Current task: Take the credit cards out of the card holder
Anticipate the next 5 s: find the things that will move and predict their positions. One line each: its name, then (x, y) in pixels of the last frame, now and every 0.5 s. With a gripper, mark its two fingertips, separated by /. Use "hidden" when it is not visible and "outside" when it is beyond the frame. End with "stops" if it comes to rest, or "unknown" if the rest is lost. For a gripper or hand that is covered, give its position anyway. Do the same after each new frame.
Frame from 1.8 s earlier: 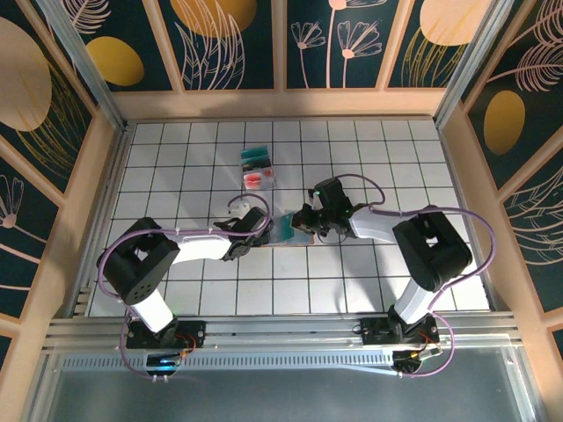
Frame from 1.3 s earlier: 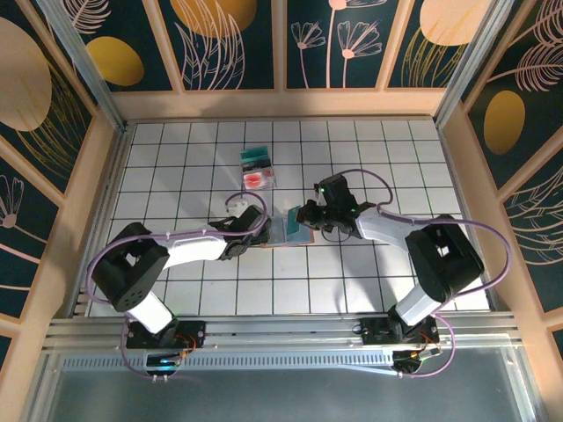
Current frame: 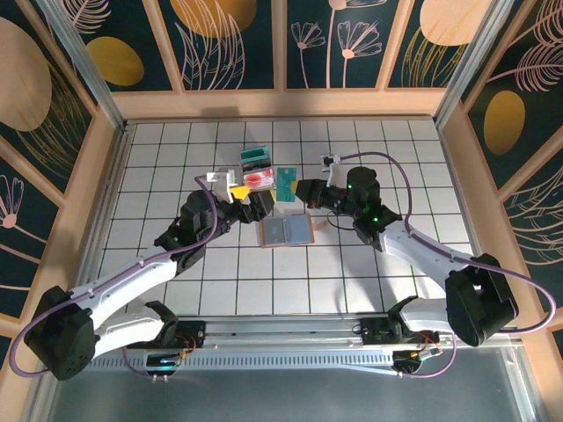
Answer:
teal credit card: (286, 185) (283, 181) (281, 180) (280, 181) (280, 180) (274, 174) (265, 163) (260, 156) (257, 152) stops
robot's left gripper: (249, 188)/(271, 189) (262, 180)/(273, 181) (271, 181)/(278, 182) (274, 181)/(277, 182) (277, 180)/(277, 180) (271, 175)/(271, 175) (262, 164)/(262, 164) (255, 155)/(255, 155) stops
robot's right gripper: (292, 184)/(292, 184) (289, 181)/(289, 181) (287, 180)/(287, 180) (286, 181)/(286, 181) (287, 181)/(288, 181) (291, 184)/(297, 182) (308, 177)/(324, 174) (321, 174)/(344, 172) (323, 177)/(348, 180) (328, 175)/(354, 180) (330, 175)/(358, 180)

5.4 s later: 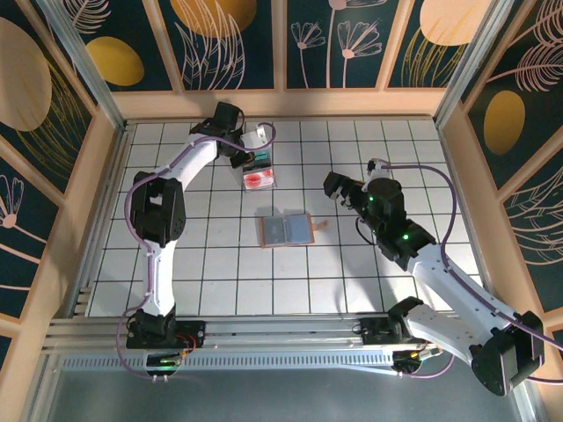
robot's left gripper: (254, 154)/(254, 154) (255, 159)/(255, 159) (254, 159)/(255, 160) (251, 148)/(253, 153) (252, 161)/(252, 161) (253, 164)/(253, 164) (250, 158)/(251, 158) (245, 148)/(252, 155) (217, 152)/(238, 159) (175, 186)/(207, 179) (158, 208)/(183, 191)
robot's right gripper: (330, 175)/(357, 181) (330, 175)/(357, 181) (330, 175)/(357, 181) (330, 175)/(357, 180) (331, 174)/(357, 180) (330, 175)/(356, 181) (330, 175)/(356, 181) (309, 194)/(336, 197) (277, 223)/(302, 219) (267, 233)/(287, 227) (262, 236)/(281, 229)

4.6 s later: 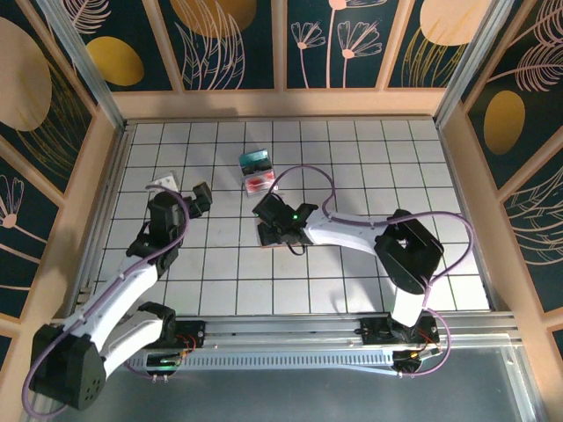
robot's left gripper: (169, 195)/(199, 184) (156, 209)/(181, 191) (157, 209)/(182, 191) (158, 208)/(183, 191) (164, 202)/(190, 187) (168, 198)/(195, 185) (188, 194)/(218, 186) (224, 205)/(256, 204) (230, 221)/(261, 219) (232, 225)/(262, 221) (234, 229)/(263, 226)
robot's right gripper: (265, 234)/(285, 228) (262, 237)/(281, 230) (264, 239)/(281, 232) (266, 238)/(279, 233) (272, 234)/(282, 231) (281, 229)/(291, 226) (295, 228)/(306, 226) (307, 228)/(316, 227) (308, 214)/(318, 214) (288, 217)/(296, 217) (282, 224)/(290, 225)

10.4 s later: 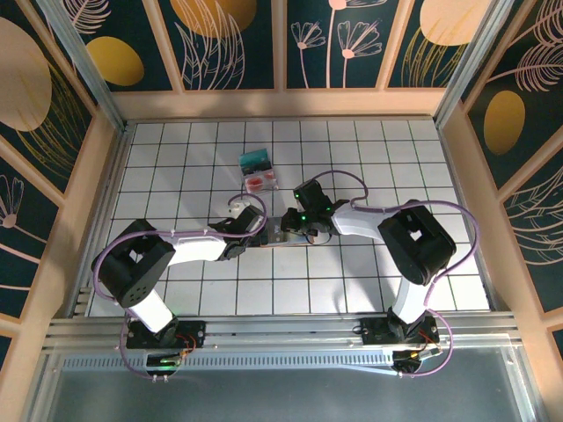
black credit card: (278, 229) (278, 229) (281, 228) (284, 228) (284, 227) (285, 226) (286, 226) (285, 225) (290, 222) (298, 211) (294, 195)
robot's left gripper: (233, 231)/(262, 227) (233, 231)/(262, 227) (233, 231)/(262, 227) (233, 230)/(262, 228) (244, 217)/(274, 216) (245, 222)/(274, 224) (244, 223)/(274, 224) (244, 223)/(274, 224) (241, 224)/(271, 224) (238, 214)/(269, 213) (246, 197)/(272, 191)
robot's right gripper: (282, 226)/(287, 227) (282, 228)/(285, 228) (288, 226)/(288, 226) (292, 225)/(292, 225) (292, 226)/(292, 226) (293, 225)/(293, 225) (291, 224)/(293, 224) (286, 223)/(289, 224) (293, 222)/(293, 222) (302, 207)/(302, 207) (304, 194)/(304, 194)

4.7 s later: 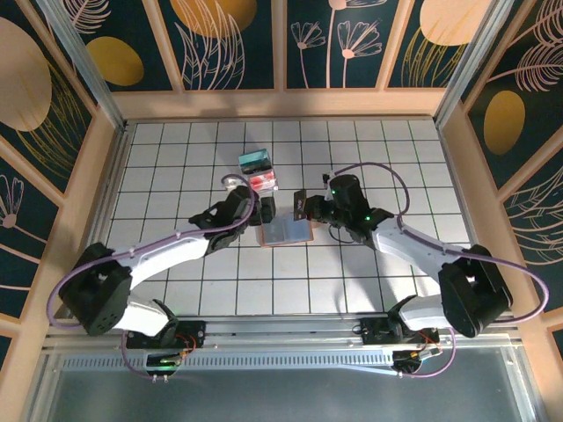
black credit card: (300, 205) (290, 188) (285, 188) (280, 187) (273, 183) (259, 164) (257, 153) (257, 159) stops
robot's left gripper: (237, 205)/(267, 200) (257, 192)/(277, 186) (266, 185)/(278, 183) (272, 182)/(276, 181) (274, 181)/(274, 181) (260, 158)/(260, 158) (263, 149)/(263, 149) (261, 155)/(261, 155) stops
robot's right gripper: (305, 204)/(305, 204) (297, 189)/(297, 189) (289, 185)/(289, 185) (284, 188)/(284, 188) (284, 190)/(286, 190) (295, 183)/(304, 183) (310, 184)/(329, 187) (320, 185)/(341, 190) stops

